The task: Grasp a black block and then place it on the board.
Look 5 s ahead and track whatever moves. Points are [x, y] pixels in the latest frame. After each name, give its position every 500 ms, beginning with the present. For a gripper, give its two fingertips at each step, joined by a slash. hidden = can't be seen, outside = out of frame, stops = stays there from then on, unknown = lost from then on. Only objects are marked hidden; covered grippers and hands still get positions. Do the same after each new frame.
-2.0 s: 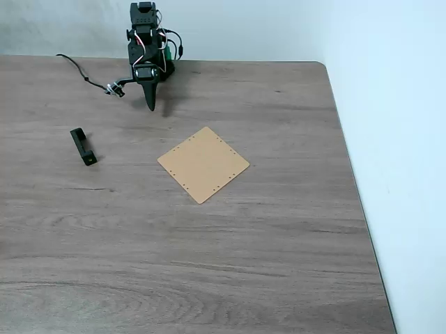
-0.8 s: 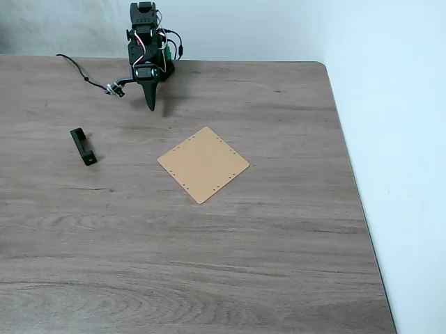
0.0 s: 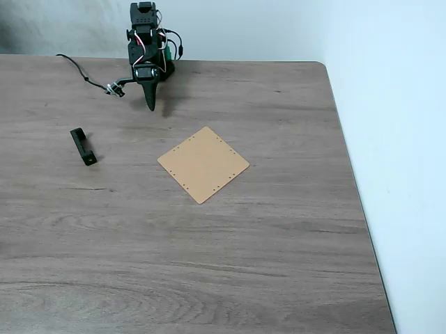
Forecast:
black handle-shaped block: [84, 147] [84, 147] [84, 147] [84, 147] [84, 147] [84, 147] [84, 147] [84, 147] [84, 147] [77, 147] [66, 147]
gripper: [152, 112]/[152, 112] [152, 112]/[152, 112] [152, 112]/[152, 112] [141, 107]/[141, 107] [123, 102]/[123, 102] [109, 120]/[109, 120] [94, 128]/[106, 131] [77, 132]/[95, 135] [68, 137]/[87, 140] [62, 142]/[81, 145] [61, 147]/[61, 147]

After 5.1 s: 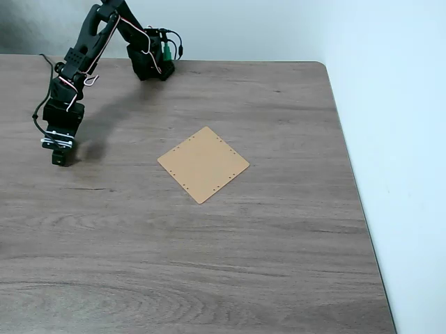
black handle-shaped block: [64, 147] [76, 141] [129, 134] [154, 140] [178, 146] [194, 150] [199, 159] stops
gripper: [59, 147]/[59, 147] [75, 140]/[75, 140] [129, 134]/[129, 134] [177, 138]/[177, 138] [196, 147]/[196, 147] [197, 149]/[199, 149] [194, 149]/[205, 151] [166, 124]/[166, 124] [146, 112]/[146, 112] [150, 112]/[150, 112] [150, 113]/[150, 113]

